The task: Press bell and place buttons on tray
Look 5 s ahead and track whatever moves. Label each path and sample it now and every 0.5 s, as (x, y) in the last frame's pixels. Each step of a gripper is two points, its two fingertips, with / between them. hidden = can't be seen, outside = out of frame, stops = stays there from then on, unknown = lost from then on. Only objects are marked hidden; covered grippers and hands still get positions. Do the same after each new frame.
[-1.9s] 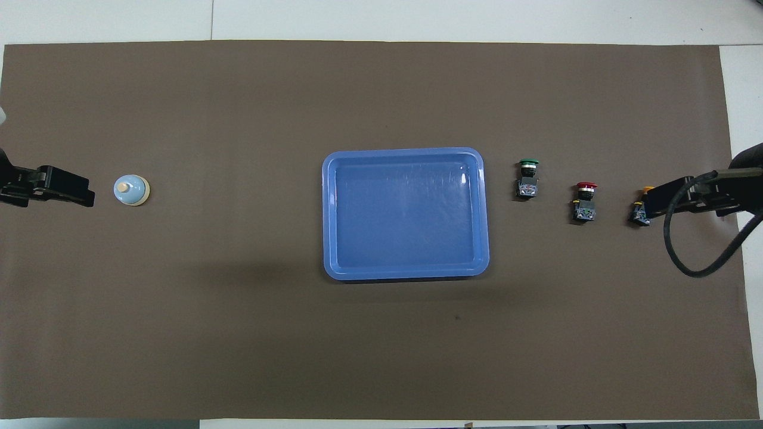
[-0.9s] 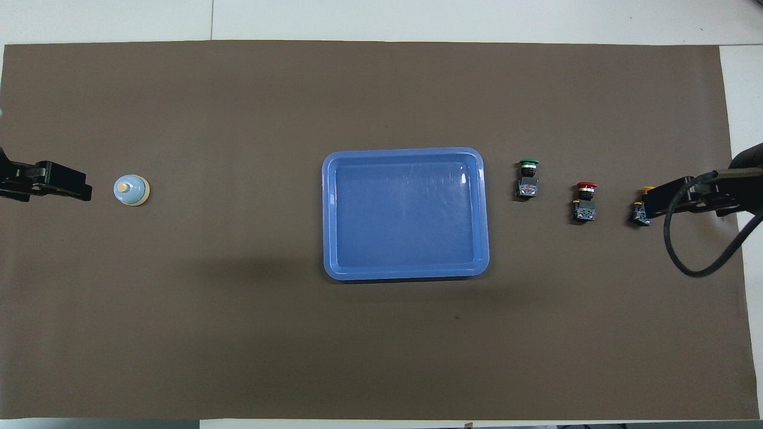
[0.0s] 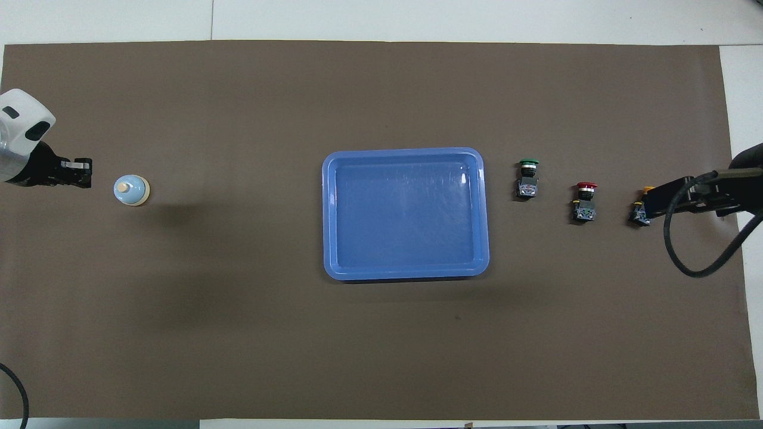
green-capped push button: (527, 180) (527, 180) (527, 180) (527, 180) (527, 180) (527, 180) (527, 180) (527, 180) (526, 180) (486, 185) (444, 194)
robot's left gripper: (78, 179)/(78, 179) (96, 184)/(96, 184) (112, 183)/(112, 183) (109, 183)/(109, 183) (83, 185)/(40, 187) (78, 205)/(16, 208) (79, 204)/(17, 208) (72, 204)/(9, 209) stops
robot's right gripper: (718, 208)/(652, 210) (718, 208)/(652, 210) (733, 209)/(666, 208) (728, 209)/(661, 209) (669, 201)/(609, 205) (600, 190)/(550, 190) (546, 180)/(506, 175) (537, 178)/(508, 175) (531, 183)/(514, 181) (473, 178)/(454, 176) (456, 191)/(438, 189)

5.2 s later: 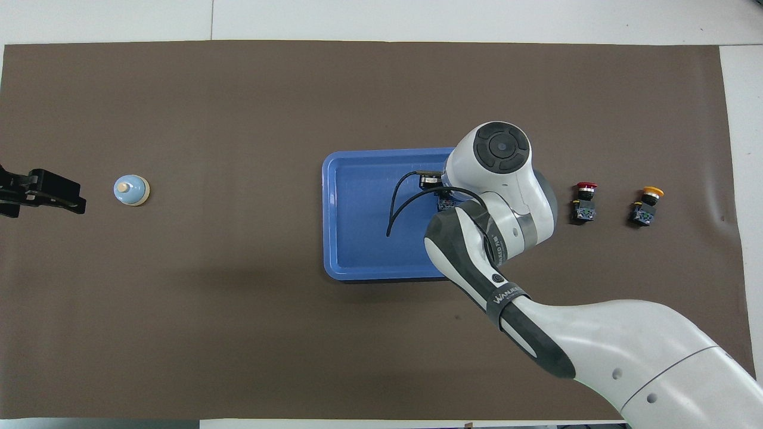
red-capped push button: (584, 203) (584, 203) hidden (584, 203) (584, 203) (584, 203) (573, 191) (536, 176) (453, 184) (399, 197) (397, 200)
robot's right gripper: (455, 193)/(438, 191) (464, 197)/(431, 189) (519, 167)/(473, 155) (605, 170)/(560, 162) (606, 192)/(565, 185) (599, 205)/(567, 200) (589, 201)/(571, 199) (534, 170)/(513, 168) (430, 191)/(410, 190) (408, 196)/(389, 195) (414, 201)/(385, 199)

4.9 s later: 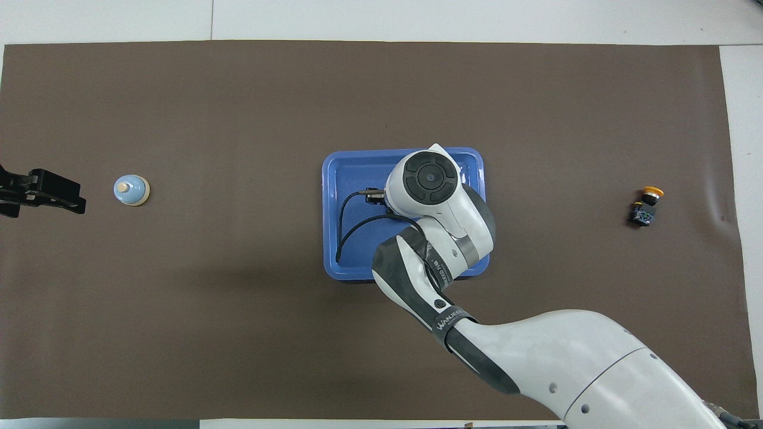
yellow-capped push button: (646, 206) (646, 206) (646, 206) (646, 206) (646, 206) (646, 206) (647, 204) (635, 187) (543, 158) (452, 176) hidden
robot's right gripper: (409, 201)/(385, 200) (481, 176)/(436, 167) (628, 160)/(578, 154) (666, 190)/(621, 183) (661, 208)/(619, 200) (672, 212)/(631, 204) (651, 209)/(633, 206) (646, 187)/(627, 186) (539, 162)/(517, 160) (420, 197)/(400, 194) (376, 198)/(358, 196)

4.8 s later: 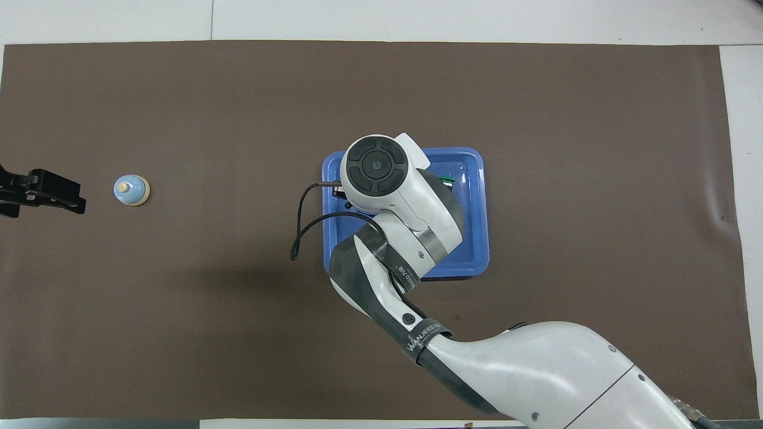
robot's right gripper: (381, 197)/(363, 195) (365, 205)/(348, 204) (372, 209)/(347, 206) (458, 176)/(410, 162) (605, 161)/(548, 166) (663, 193)/(599, 201) (688, 199)/(624, 204) (699, 198)/(636, 202) stops

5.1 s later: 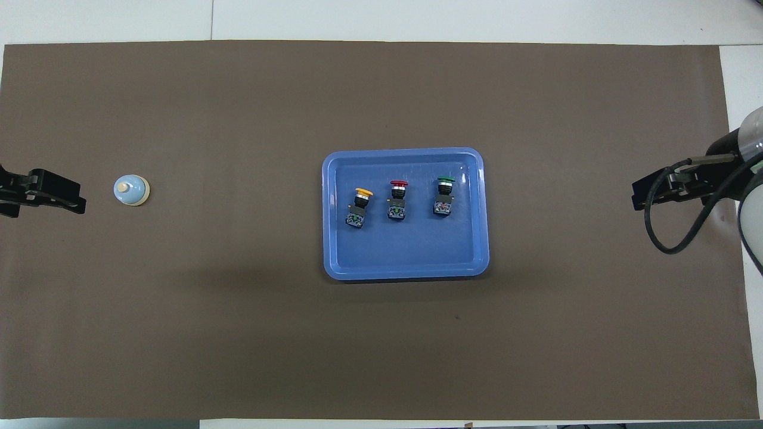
robot's left gripper: (72, 204)/(9, 208) (70, 196)/(10, 200) (33, 183)/(29, 184) (88, 173)/(88, 173) (110, 177)/(109, 177) (112, 181)/(112, 181) (99, 181)/(75, 184) (83, 209)/(22, 214) (80, 205)/(18, 210) (84, 197)/(23, 202) (85, 196)/(23, 201)

